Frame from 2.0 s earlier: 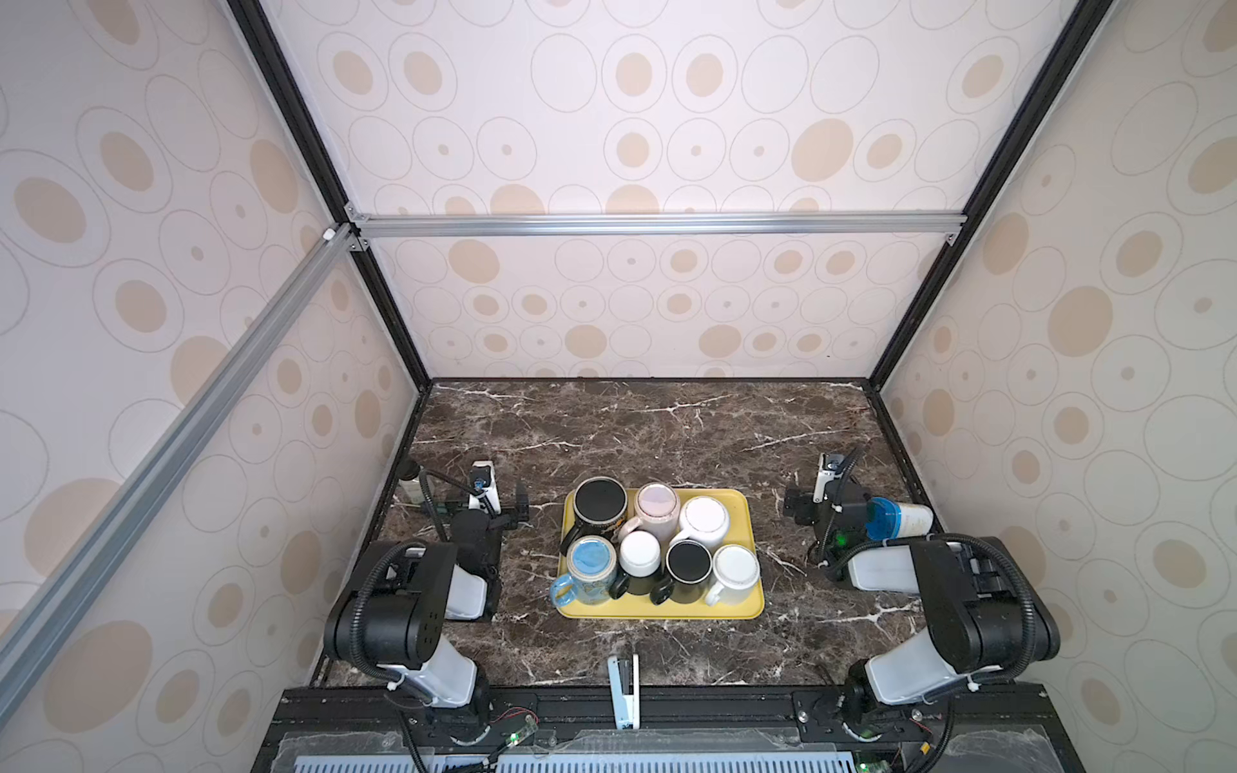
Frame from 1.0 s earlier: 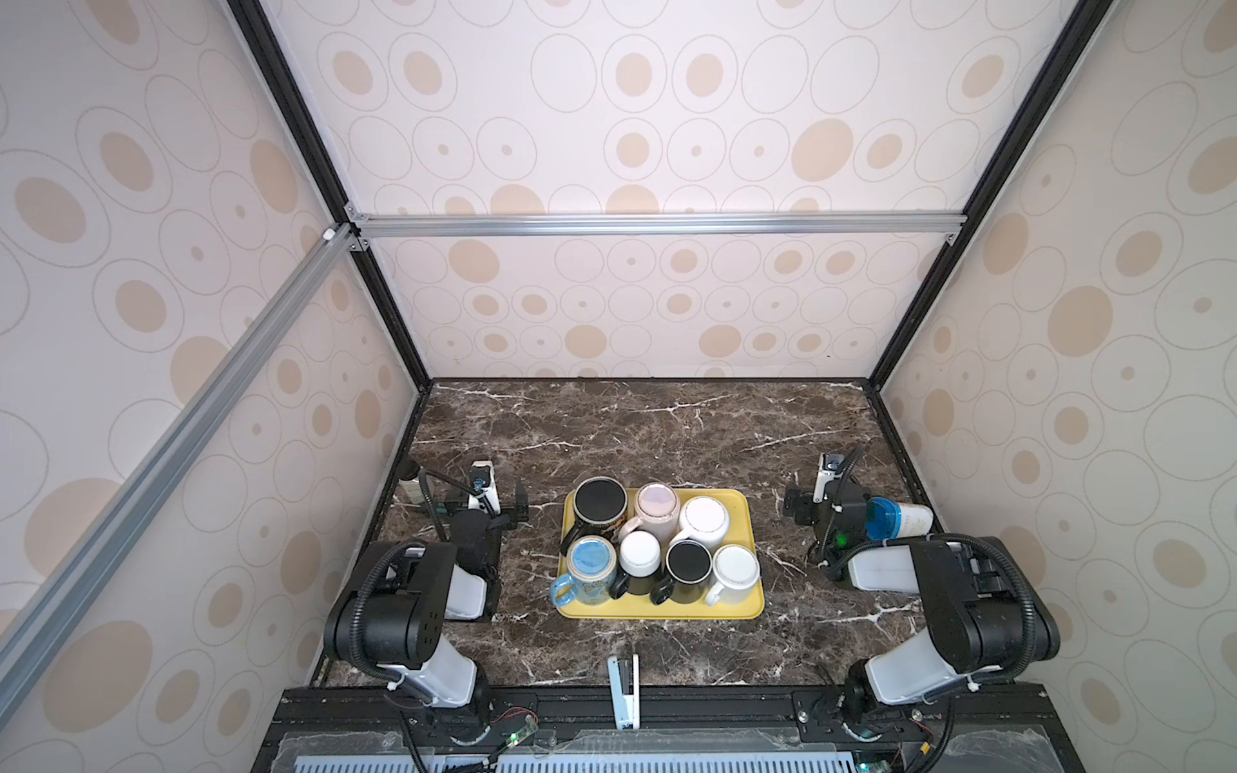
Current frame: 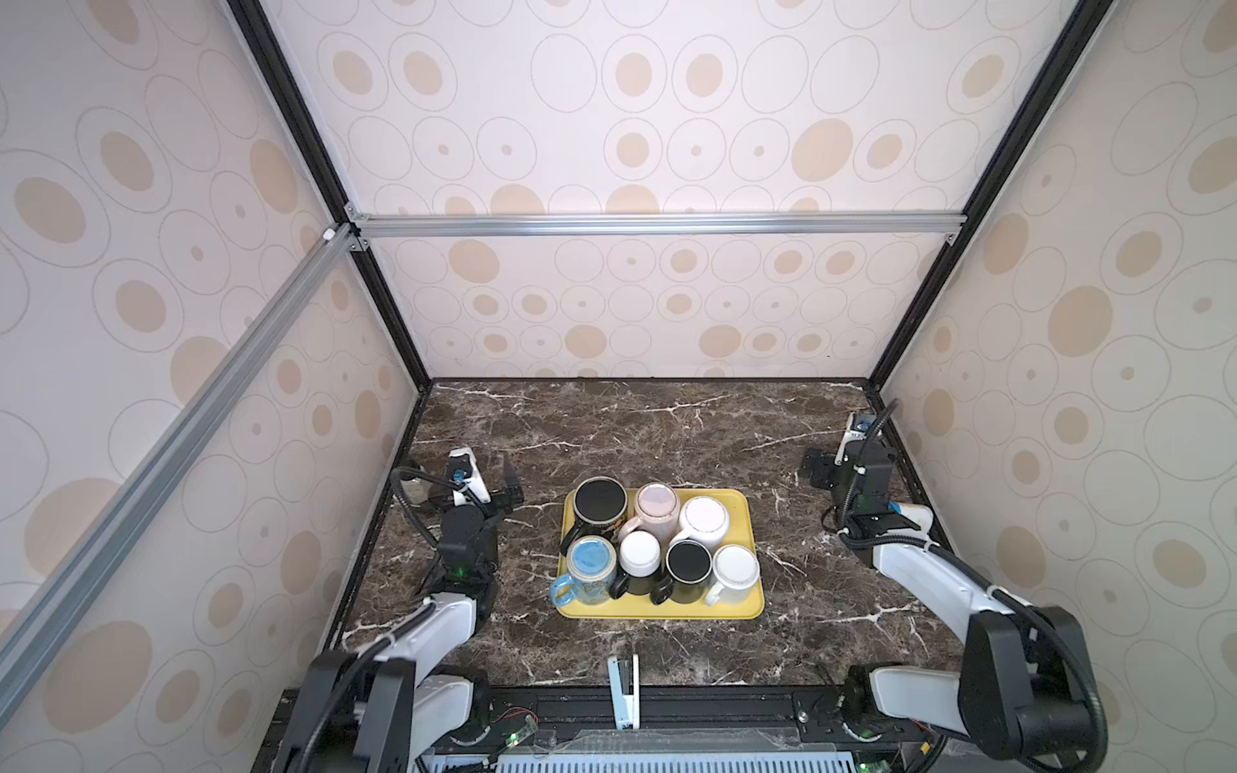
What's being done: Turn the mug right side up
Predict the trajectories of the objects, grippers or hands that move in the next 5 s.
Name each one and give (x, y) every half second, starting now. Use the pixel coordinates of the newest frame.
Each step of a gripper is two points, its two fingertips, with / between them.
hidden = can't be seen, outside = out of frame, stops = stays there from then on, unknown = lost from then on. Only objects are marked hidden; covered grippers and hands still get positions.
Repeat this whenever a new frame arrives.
left gripper: (458, 462)/(508, 458) (518, 475)/(550, 469) (556, 536)/(566, 563) (573, 566)/(576, 598) (584, 574)/(584, 603) (590, 574)/(590, 601) (590, 576)/(590, 603) (590, 579)/(594, 608) (588, 583)/(597, 607) stops
right gripper: (806, 448)/(850, 444) (800, 492)/(815, 470) (766, 527)/(768, 497) (755, 536)/(755, 506) (752, 541)/(750, 510) (756, 543)/(754, 512) (758, 543)/(756, 512) (750, 541)/(748, 511) (748, 540)/(745, 509) (752, 542)/(748, 510) (758, 543)/(754, 510)

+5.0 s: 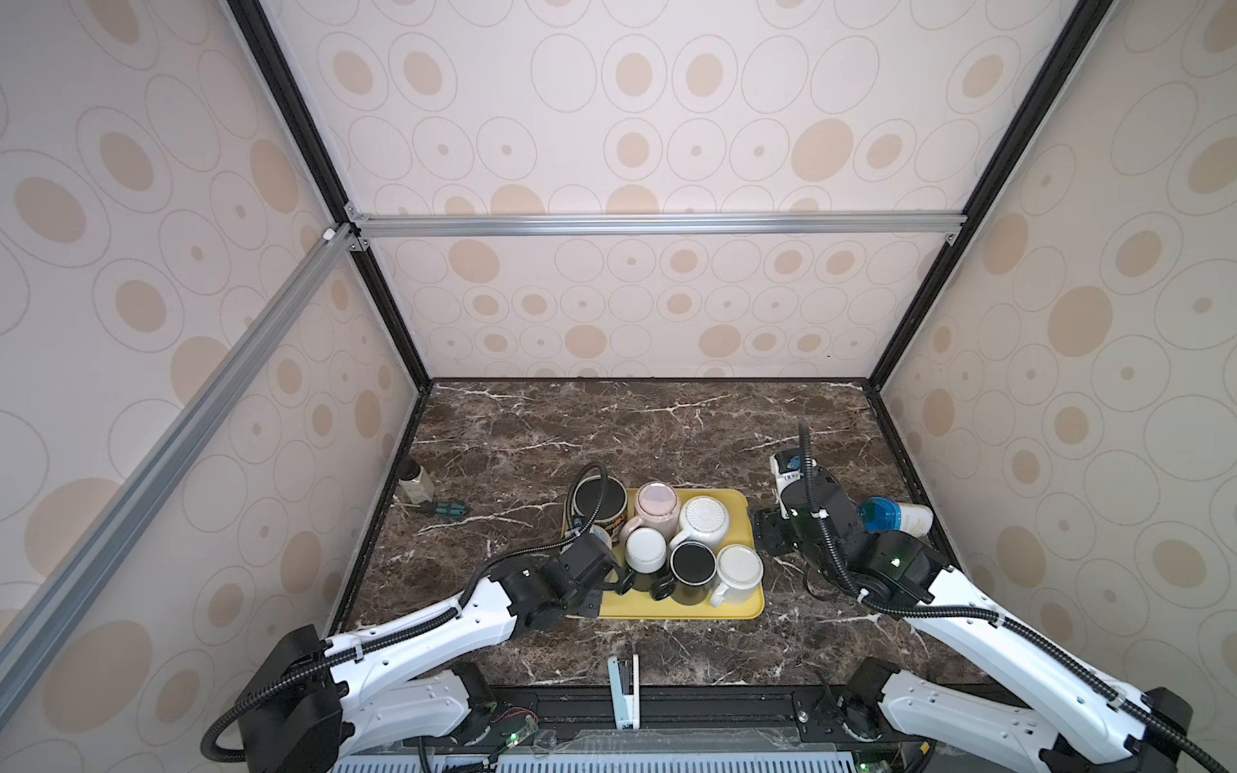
blue butterfly mug: (595, 557) (595, 558) (595, 558) (591, 558) (600, 548) (612, 505) (663, 425) (682, 400) (700, 396) stops
left gripper: (590, 591)/(595, 601) (591, 593)/(597, 603) (591, 593)/(597, 603) (595, 593)/(601, 601) (605, 590)/(611, 596) (604, 545)/(612, 551) (649, 462)/(655, 468) (667, 433)/(673, 441) (680, 425)/(686, 433) (678, 424)/(685, 434) (659, 419)/(670, 431)
right gripper: (758, 543)/(754, 510) (758, 543)/(754, 510) (756, 545)/(752, 512) (748, 547)/(744, 514) (738, 548)/(732, 515) (739, 544)/(731, 509) (744, 557)/(735, 524) (736, 520)/(721, 487) (709, 464)/(719, 444) (714, 440)/(722, 428) (720, 431)/(725, 423)

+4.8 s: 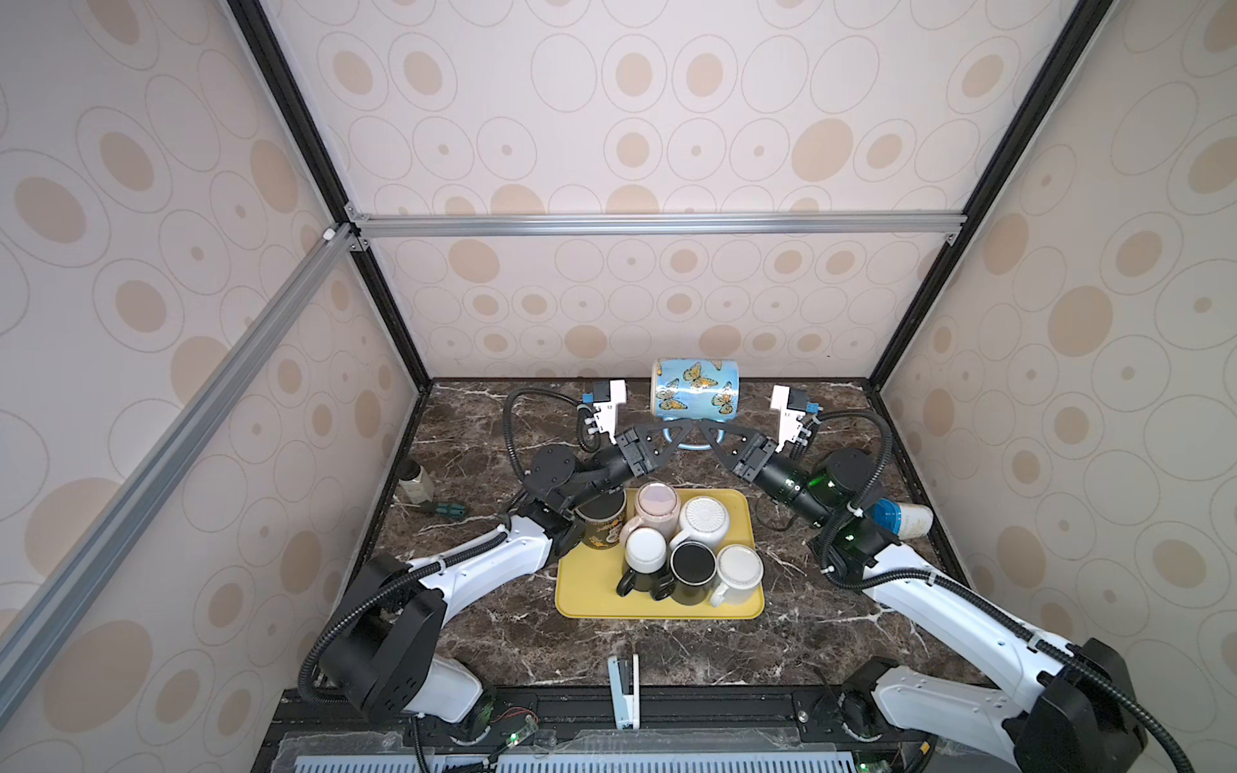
blue butterfly mug: (694, 394) (721, 389) (761, 407) (778, 429) (785, 441) (791, 449) (791, 453) (791, 454) hidden hidden hidden
left gripper: (675, 421)/(682, 435) (636, 414)/(651, 427) (596, 436)/(607, 449) (581, 456)/(587, 472) (579, 463)/(585, 480) (581, 468)/(587, 486) (579, 473)/(585, 490) (572, 476)/(579, 493) (571, 477)/(577, 496) (575, 487)/(580, 508) (580, 502)/(583, 527)
right gripper: (711, 437)/(717, 429) (732, 423)/(738, 415) (760, 433)/(767, 427) (770, 444)/(778, 440) (778, 451)/(786, 447) (783, 460)/(792, 456) (782, 465)/(797, 461) (787, 460)/(804, 449) (759, 468)/(765, 443) (731, 487)/(730, 456) (718, 506)/(716, 474)

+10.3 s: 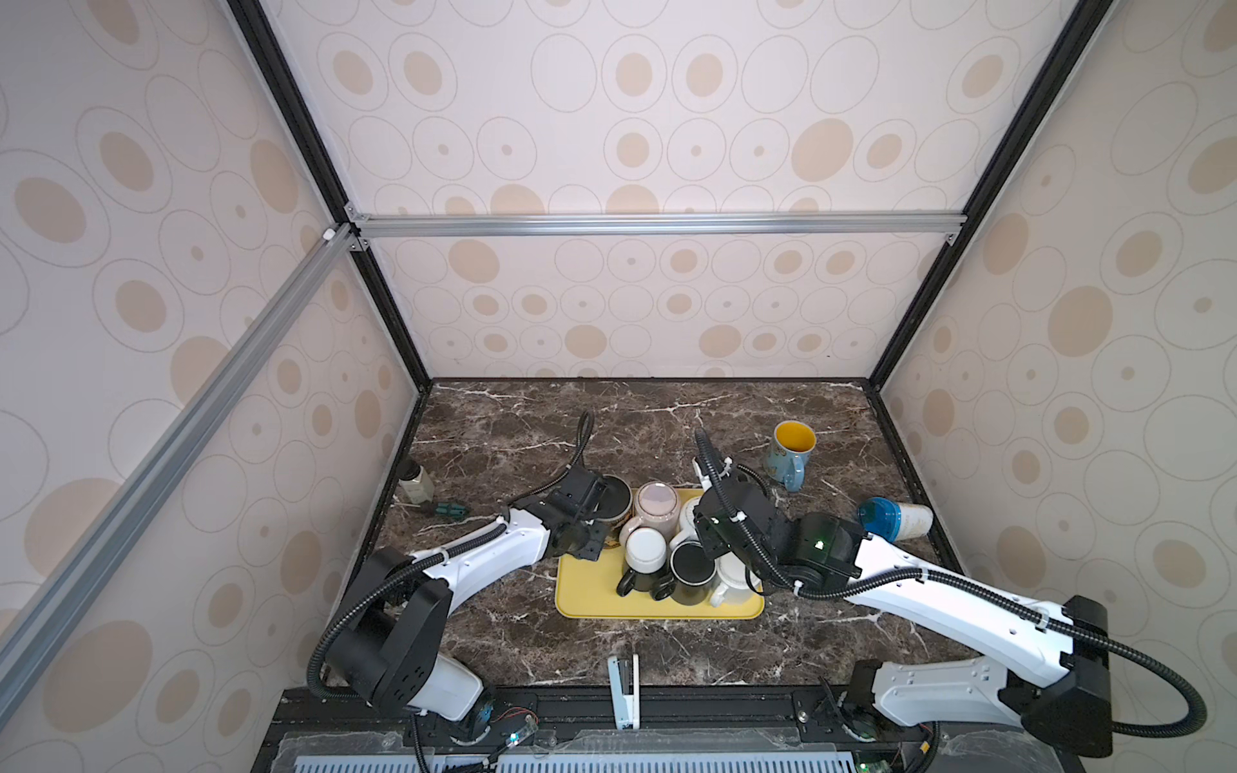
large black patterned mug: (605, 508) (598, 502) (588, 493) (605, 419) (632, 410) (613, 435) (595, 459) (581, 479) (584, 475) (586, 483) (589, 499)
left gripper: (591, 537)/(597, 549) (589, 534)/(595, 546) (580, 530)/(586, 541) (601, 460)/(607, 470) (640, 450)/(646, 460) (627, 467)/(632, 476) (614, 483)/(619, 492) (604, 496)/(609, 504) (607, 493)/(613, 501) (609, 501)/(615, 508) (610, 515)/(615, 523)
right gripper: (702, 543)/(698, 510) (700, 542)/(696, 509) (696, 539)/(690, 506) (686, 545)/(671, 512) (705, 533)/(682, 497) stops

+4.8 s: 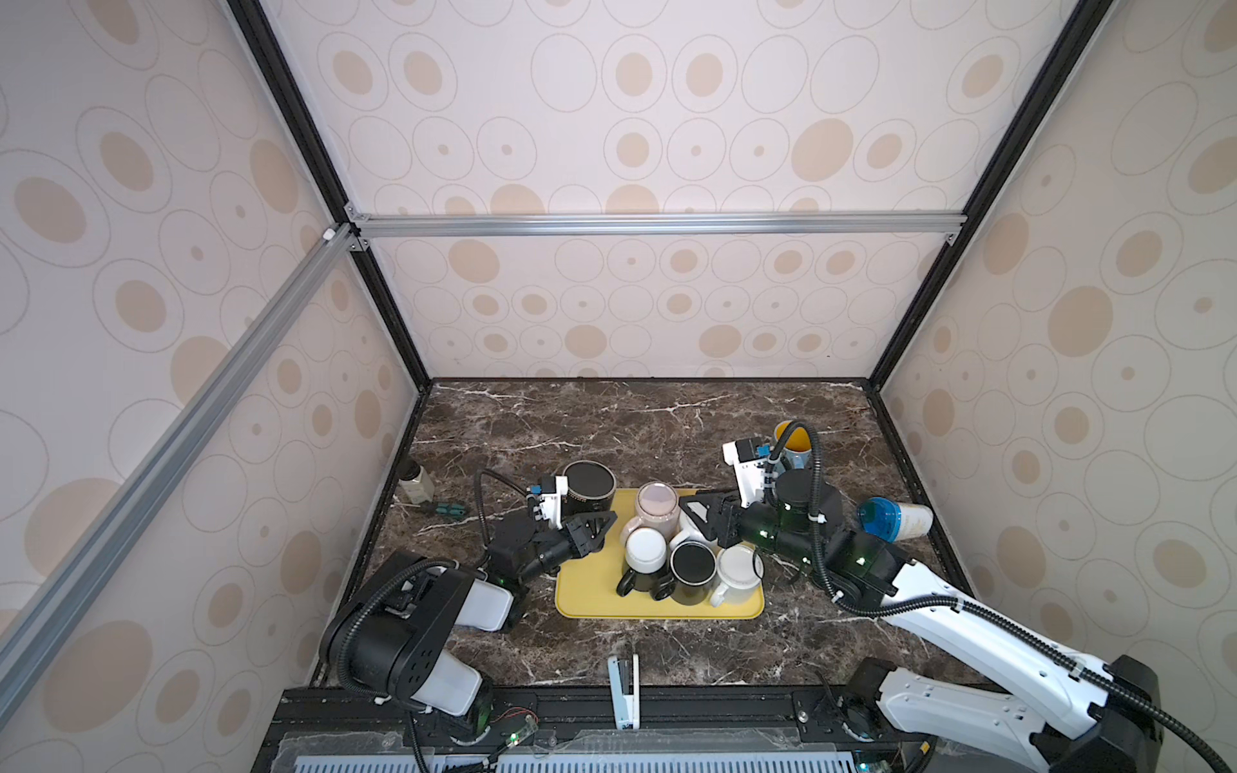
left gripper: (609, 514)/(615, 522) (609, 517)/(615, 525) (602, 525)/(610, 532) (605, 510)/(614, 519) (586, 495)/(594, 516) (580, 501)/(587, 529) (604, 511)/(611, 540) (604, 529)/(617, 551) stops

